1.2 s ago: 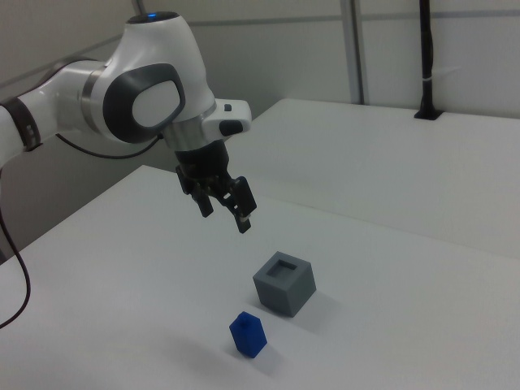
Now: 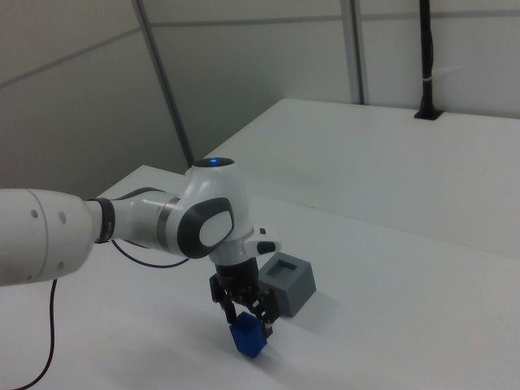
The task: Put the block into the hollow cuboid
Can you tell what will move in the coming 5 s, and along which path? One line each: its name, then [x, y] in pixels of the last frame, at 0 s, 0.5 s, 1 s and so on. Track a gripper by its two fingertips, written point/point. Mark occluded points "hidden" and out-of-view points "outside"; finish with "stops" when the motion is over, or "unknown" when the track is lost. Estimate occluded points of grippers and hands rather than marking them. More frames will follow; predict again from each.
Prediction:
blue block: [248, 335] [246, 333] [254, 312] [265, 286] [276, 259] [278, 255] [277, 258] [277, 260] stops
gripper: [268, 334]/[235, 321] [257, 331]/[230, 322] [245, 319]/[226, 313] [271, 253]/[252, 248] [288, 255]/[269, 249] [285, 254]/[267, 247] [285, 258]/[268, 252] [285, 261]/[267, 254] [288, 261]/[262, 251] [272, 243]/[239, 230] [236, 223]/[203, 210]

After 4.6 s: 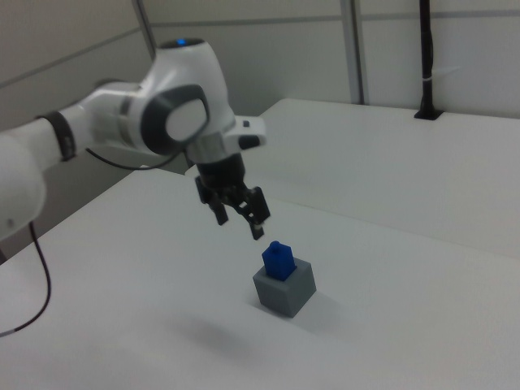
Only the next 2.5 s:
gripper: [259, 237]/[227, 224] [239, 225]/[205, 211] [240, 228]/[206, 214] stops

